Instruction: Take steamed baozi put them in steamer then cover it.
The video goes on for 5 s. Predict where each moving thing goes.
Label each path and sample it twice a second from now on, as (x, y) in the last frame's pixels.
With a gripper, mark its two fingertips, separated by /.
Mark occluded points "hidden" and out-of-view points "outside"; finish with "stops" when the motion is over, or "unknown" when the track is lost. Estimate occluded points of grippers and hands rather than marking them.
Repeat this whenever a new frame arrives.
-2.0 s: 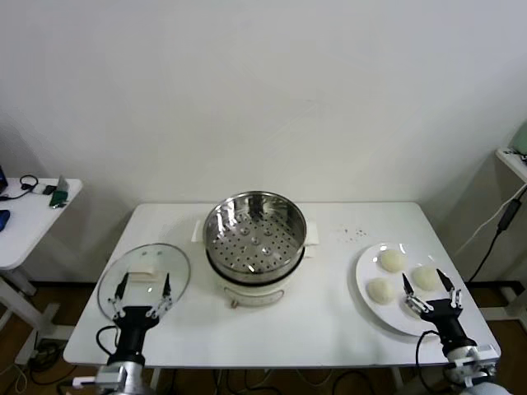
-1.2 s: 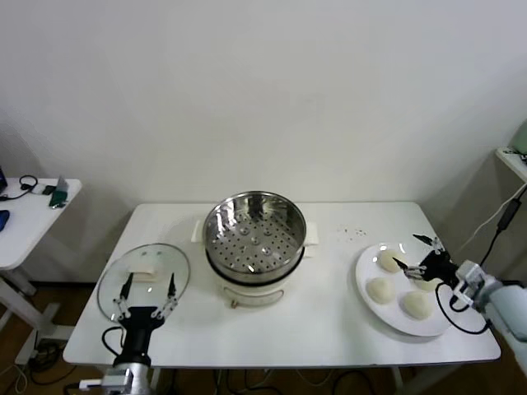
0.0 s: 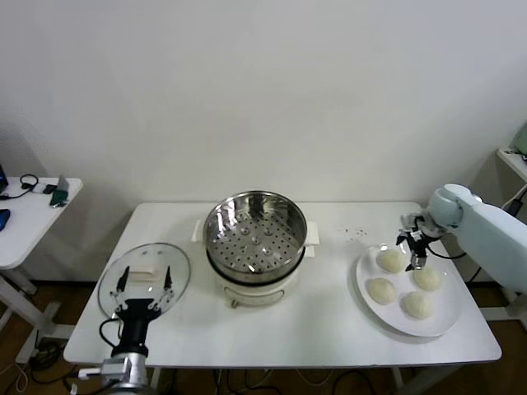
white baozi: (392, 260) (392, 260) (392, 260) (389, 259) (381, 243) (367, 206) (319, 178) (274, 196) (263, 212) (263, 220) (263, 219)
robot's left gripper: (128, 269)/(167, 269) (124, 270)/(163, 270) (122, 270)/(162, 270) (122, 271)/(161, 270) (119, 273)/(159, 272) (121, 276)/(161, 275) (119, 276)/(159, 275) (114, 278)/(154, 277) (111, 280)/(152, 279) stops
robot's right gripper: (399, 247)/(408, 273) (394, 249)/(404, 274) (392, 251)/(401, 275) (390, 251)/(399, 272) (388, 239)/(399, 259) (358, 195)/(377, 213) (298, 175)/(324, 184) (255, 197)/(281, 199) (250, 214)/(275, 215) (251, 219)/(279, 220) (257, 204)/(287, 207)

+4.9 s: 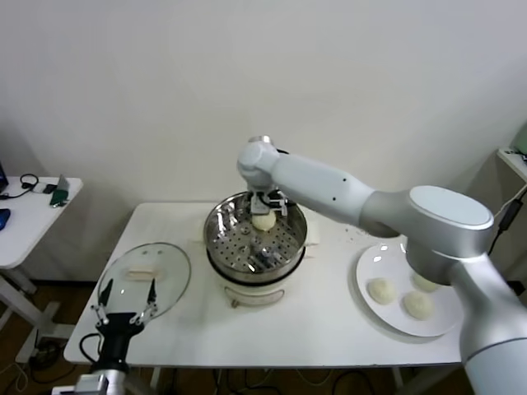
white baozi: (381, 290) (381, 290) (381, 290) (381, 290) (381, 290) (381, 289) (382, 283) (369, 229) (307, 202) (259, 218) (239, 236)
robot's left gripper: (112, 282)/(152, 282) (116, 281)/(156, 281) (120, 279)/(160, 279) (120, 281)/(160, 282) (118, 284)/(158, 284) (119, 284)/(159, 285) (119, 285)/(159, 285) (125, 285)/(165, 286) (130, 284)/(170, 287) stops
robot's right gripper: (254, 209)/(283, 211) (295, 187)/(322, 205) (359, 223)/(372, 251) (380, 263)/(390, 292) (380, 277)/(389, 305) (379, 280)/(387, 306) (382, 271)/(388, 294) (364, 215)/(369, 238) (303, 189)/(307, 211) (255, 212)/(259, 235) (236, 230)/(241, 251)

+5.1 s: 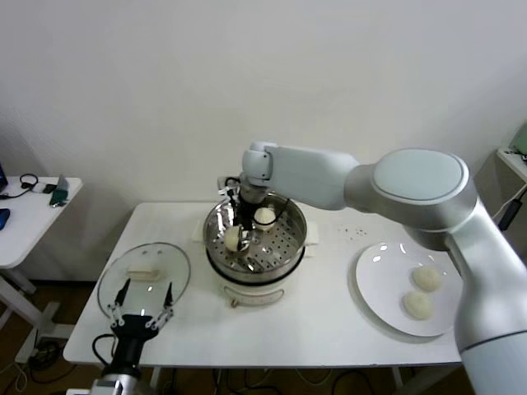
white baozi: (417, 304) (417, 304) (417, 304) (417, 304) (417, 304) (417, 304) (417, 304) (417, 304) (416, 299) (380, 263) (336, 219)
robot's right gripper: (236, 230)/(241, 251) (237, 228)/(243, 253) (257, 208)/(265, 233) (335, 219)/(348, 248) (392, 261)/(408, 291) (409, 283)/(425, 313) (414, 290)/(430, 319) (412, 294)/(428, 323) (413, 293)/(426, 316) (388, 247)/(406, 268) (327, 208)/(352, 223)

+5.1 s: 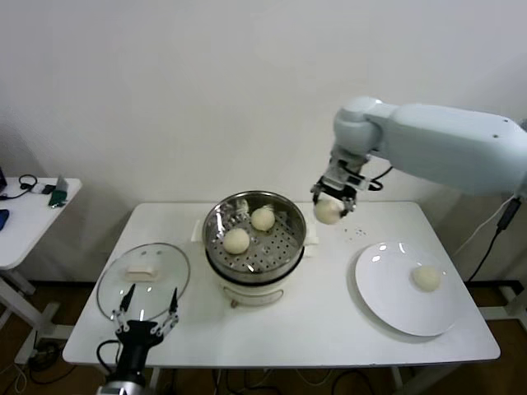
white baozi: (328, 211) (279, 228) (263, 251) (262, 257) stops
robot's left gripper: (134, 287)/(174, 291) (134, 287)/(173, 291) (136, 286)/(175, 290) (136, 285)/(175, 290) (139, 282)/(177, 287) (141, 279)/(179, 284) (144, 277)/(182, 282) (145, 281)/(183, 287) stops
robot's right gripper: (315, 208)/(341, 220) (262, 229)/(289, 231) (252, 255)/(279, 254) (250, 263)/(281, 260) (251, 248)/(284, 247) (308, 204)/(337, 220) (388, 223)/(406, 250) (434, 255)/(448, 285) (433, 260)/(444, 288) (424, 266)/(436, 293) (424, 268)/(435, 293)

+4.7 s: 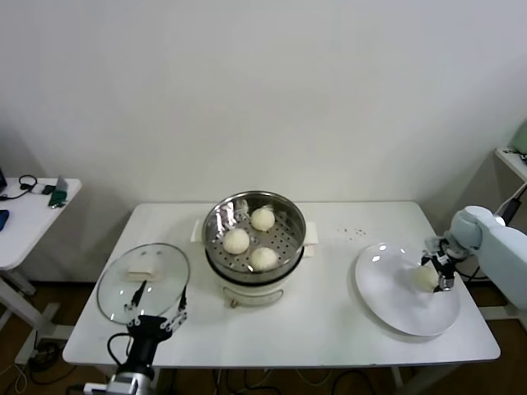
white baozi: (427, 278) (426, 276) (405, 246) (376, 216) (321, 203) (286, 217) (284, 232) (285, 235) stops
robot's left gripper: (145, 283)/(183, 289) (145, 285)/(183, 290) (146, 286)/(185, 292) (152, 286)/(191, 292) (160, 284)/(198, 291) (157, 282)/(195, 290) (154, 280)/(193, 288) (154, 278)/(192, 285) (154, 276)/(193, 284) (151, 274)/(189, 281) (148, 272)/(188, 279)
robot's right gripper: (424, 268)/(436, 295) (424, 268)/(434, 292) (422, 257)/(429, 281) (377, 206)/(381, 228) (320, 192)/(323, 214) (290, 211)/(294, 233) (286, 226)/(290, 247) (289, 224)/(293, 248) (287, 216)/(292, 241) (294, 194)/(299, 222) (308, 183)/(303, 213)

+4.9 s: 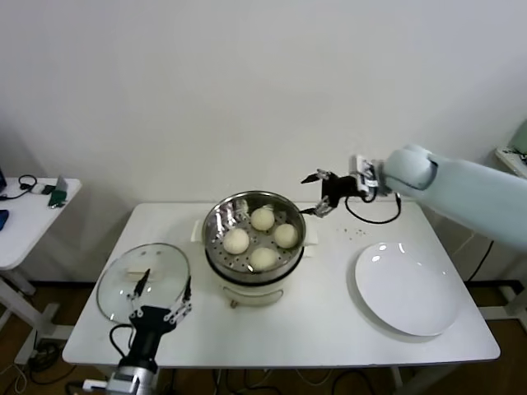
glass lid with white handle: (143, 283) (143, 283) (143, 283) (143, 283) (143, 283) (143, 283) (143, 283) (141, 282) (131, 276) (119, 261) (126, 239)
robot's left gripper: (149, 273)/(188, 279) (147, 272)/(187, 279) (141, 265)/(179, 278) (149, 259)/(163, 281) (146, 258)/(145, 279) (141, 254)/(139, 275) (142, 248)/(140, 267) (141, 253)/(141, 262) (137, 253)/(138, 255) (117, 239)/(118, 241) (109, 208)/(110, 210)
robot's right gripper: (303, 185)/(301, 215) (330, 178)/(316, 206) (361, 193)/(337, 214) (404, 223)/(373, 233) (427, 245)/(394, 252) (435, 254)/(401, 260) (435, 260)/(401, 266) (435, 261)/(401, 268) (437, 260)/(404, 267) (438, 254)/(404, 262) (426, 250)/(394, 258)

